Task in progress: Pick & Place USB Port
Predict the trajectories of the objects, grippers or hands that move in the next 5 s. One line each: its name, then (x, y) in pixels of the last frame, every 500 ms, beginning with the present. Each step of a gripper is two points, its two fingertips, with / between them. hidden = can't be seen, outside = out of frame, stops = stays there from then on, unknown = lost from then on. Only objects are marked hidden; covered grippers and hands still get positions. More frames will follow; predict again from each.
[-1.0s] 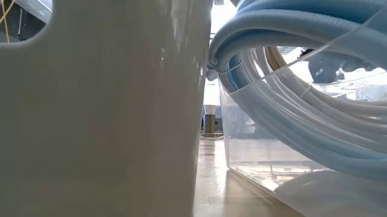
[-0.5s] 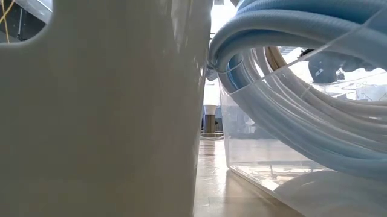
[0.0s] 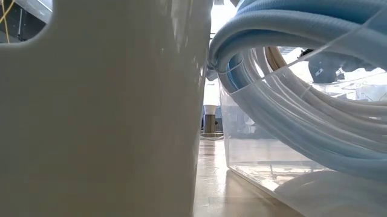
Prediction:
black robot gripper: outside outside outside outside outside (4, 56)/(34, 53) (5, 68)/(35, 65) (6, 75)/(36, 72) (7, 75)/(35, 72) (7, 75)/(35, 72) (7, 80)/(33, 77)

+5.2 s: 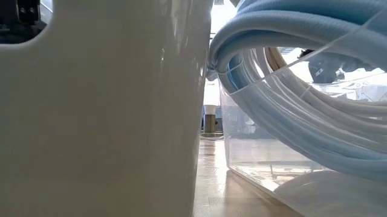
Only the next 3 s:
black robot gripper: (6, 84)/(30, 82) (10, 89)/(29, 87) (14, 90)/(26, 89) stops

